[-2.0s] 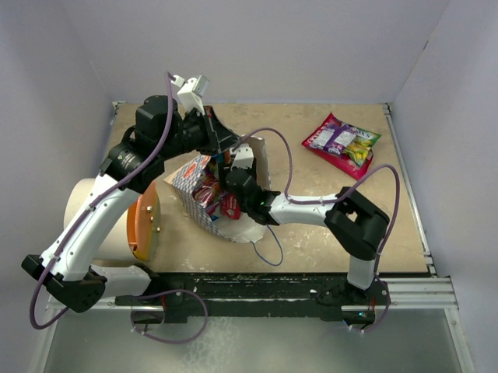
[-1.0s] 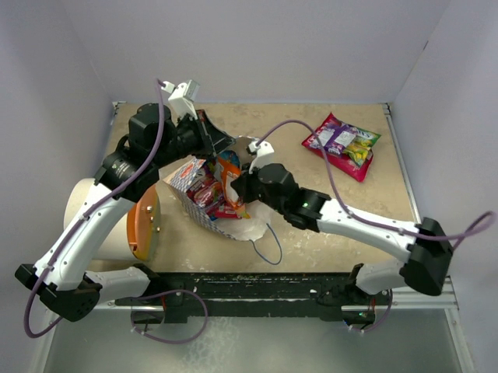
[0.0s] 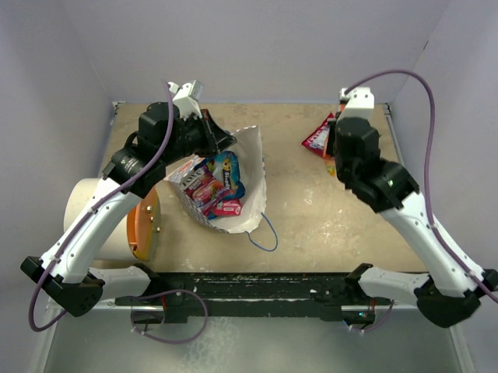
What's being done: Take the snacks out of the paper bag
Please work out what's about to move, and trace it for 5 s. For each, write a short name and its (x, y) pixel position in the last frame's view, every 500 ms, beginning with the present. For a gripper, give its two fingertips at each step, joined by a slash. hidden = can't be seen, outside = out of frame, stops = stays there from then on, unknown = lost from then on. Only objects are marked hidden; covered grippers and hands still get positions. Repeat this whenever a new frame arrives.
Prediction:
orange Fox's candy packet: (336, 145) (361, 118) (367, 121) (356, 133) (358, 146) (371, 183) hidden (377, 188) stops
dark purple snack packet: (333, 138) (333, 138) (333, 140) (328, 144) (325, 150) (314, 167) (311, 171) stops
robot's left gripper: (235, 139)/(235, 139) (243, 144)/(243, 144) (240, 150)/(240, 150) (236, 151)/(236, 151) (237, 152)/(237, 152) (239, 158)/(239, 158) (242, 165)/(242, 165) (239, 153)/(239, 153) stops
robot's right gripper: (338, 129)/(338, 129) (361, 115)/(361, 115) (364, 119)/(364, 119) (350, 129)/(350, 129) (340, 132)/(352, 130) (331, 122)/(352, 123) (284, 172)/(302, 169) (228, 213)/(240, 196) (229, 221)/(231, 198) (229, 212)/(227, 194) (218, 204)/(217, 186)

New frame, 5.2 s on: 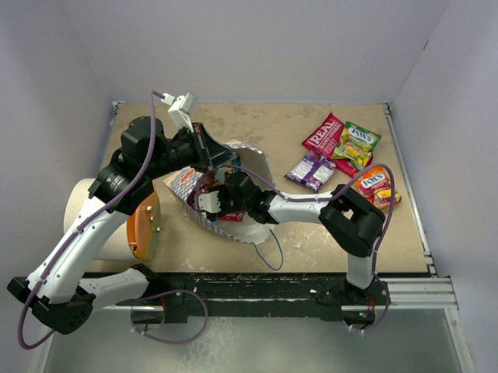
checkered paper bag: (219, 193) (219, 194) (220, 191) (220, 185) (221, 180) (220, 179) (221, 180) (222, 182) (222, 183) (222, 189) (223, 203)
pink and purple berry candy packet: (206, 193) (213, 194) (230, 194) (262, 172) (308, 129) (330, 125) (319, 151) (313, 159) stops
robot's left gripper: (237, 154)/(237, 154) (237, 154)/(237, 154) (237, 155)/(237, 155) (241, 159)/(241, 159) (237, 160)/(237, 160) (237, 160)/(237, 160) (241, 171)/(241, 171) (240, 171)/(240, 171) (243, 171)/(243, 171) (242, 163)/(242, 163) (241, 158)/(241, 158)
robot's right gripper: (218, 201)/(216, 190) (220, 190)/(220, 190) (247, 202)/(247, 202) (282, 169)/(282, 169) (346, 115)/(346, 115) (337, 138)/(337, 138) (325, 150)/(325, 150) (314, 166)/(331, 167) (309, 198)/(326, 200) (252, 201)/(268, 189) (234, 218)/(238, 204)

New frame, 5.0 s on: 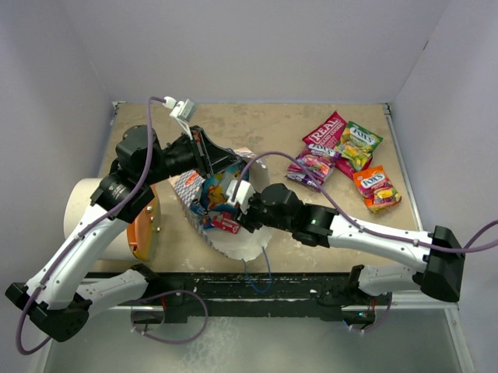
checkered paper bag: (223, 203) (225, 204) (225, 204) (226, 205) (226, 203) (226, 202) (225, 199) (221, 189) (222, 191) (223, 195) (224, 198)
small red snack packet: (226, 222) (223, 224) (223, 224) hidden hidden (232, 205) (243, 199) (263, 175) (295, 150) (321, 145) (336, 152)
robot's right gripper: (232, 217)/(238, 202) (228, 230)/(230, 212) (218, 232)/(223, 213) (219, 223)/(222, 216) (226, 217)/(227, 215) (228, 207)/(229, 206) (240, 196)/(242, 195) (260, 179)/(262, 178) (304, 145)/(306, 145) (321, 148)/(323, 148) (334, 145)/(335, 145)

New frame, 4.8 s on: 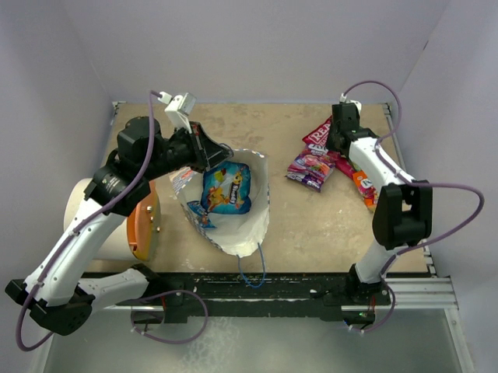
checkered paper bag: (224, 200) (223, 196) (223, 195) (223, 192) (221, 192) (221, 186) (230, 180) (236, 193) (237, 201) (240, 199) (240, 204)
small blue candy packet: (201, 214) (201, 214) (201, 214) (200, 214) (202, 214) hidden hidden (218, 211) (217, 214) stops
large blue snack bag: (226, 188) (226, 188) (226, 188) (226, 188) (226, 188) (227, 184) (232, 171) (235, 182) (237, 190) (237, 194) (237, 195)
robot's left gripper: (232, 152)/(232, 152) (237, 145)/(237, 145) (242, 146)/(242, 146) (238, 144)/(238, 144) (237, 119)/(237, 119) (228, 95)/(228, 95) (237, 99)/(237, 99) (261, 163)/(261, 163) (262, 168)/(262, 168) (254, 183)/(254, 183) (252, 184)/(252, 184)
robot's right gripper: (333, 146)/(334, 146) (334, 143)/(335, 143) (328, 141)/(345, 141) (335, 149)/(359, 154) (347, 146)/(376, 152) (350, 154)/(379, 161) (344, 155)/(372, 161) (286, 186)/(304, 176) (261, 228)/(265, 208) (237, 233)/(238, 215) (219, 242)/(221, 219)

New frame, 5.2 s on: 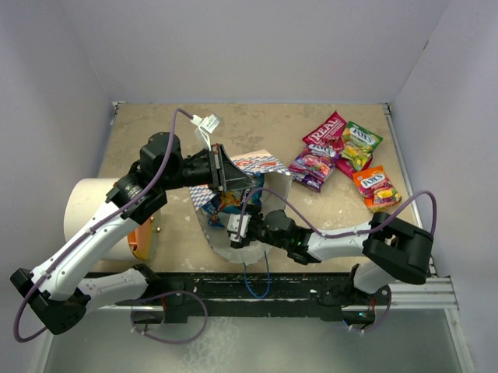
checkered paper bag: (240, 205) (240, 206) (239, 206) (238, 207) (238, 205) (238, 203) (236, 199) (236, 194) stops
small blue candy packet: (213, 215) (213, 215) (213, 214) (213, 213) (222, 214) (240, 214) (273, 192) (317, 144) (323, 136) (325, 150) (328, 150)
robot's left gripper: (257, 183)/(257, 183) (256, 180)/(256, 180) (258, 180)/(258, 180) (260, 181)/(260, 181) (258, 180)/(258, 180) (252, 169)/(252, 169) (249, 159)/(249, 159) (247, 160)/(247, 160) (256, 150)/(256, 150) stops
robot's right gripper: (227, 231)/(232, 209) (216, 218)/(228, 200) (206, 216)/(220, 201) (208, 220)/(217, 211) (216, 214)/(217, 214) (244, 219)/(244, 218) (280, 196)/(280, 196) (324, 146)/(325, 146) (315, 143)/(315, 143) (326, 152)/(329, 152) (323, 152)/(337, 154)

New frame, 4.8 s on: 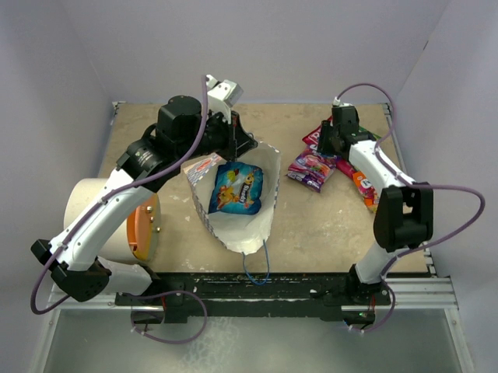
checkered paper bag: (234, 195) (235, 194) (235, 198) (234, 200) (235, 204) (235, 205) (235, 205) (237, 204) (243, 210) stops
large blue snack bag: (237, 189) (237, 189) (237, 190) (237, 190) (237, 192) (237, 192) (236, 194) (235, 195) (242, 204) (244, 212) (247, 215)
robot's left gripper: (257, 143)/(257, 143) (256, 153)/(256, 153) (250, 155)/(250, 155) (252, 155)/(252, 155) (252, 156)/(252, 156) (256, 162)/(256, 162) (256, 167)/(256, 167) (248, 168)/(248, 168) (237, 164)/(237, 164) (240, 154)/(240, 154) (237, 140)/(237, 140)
robot's right gripper: (321, 148)/(334, 150) (316, 170)/(329, 171) (252, 201)/(261, 191) (233, 222)/(239, 206) (219, 204)/(232, 190) (214, 192)/(233, 178) (210, 181)/(228, 170) (221, 178)/(221, 178) (224, 190)/(224, 190) (226, 202)/(226, 202) (227, 204)/(227, 204)

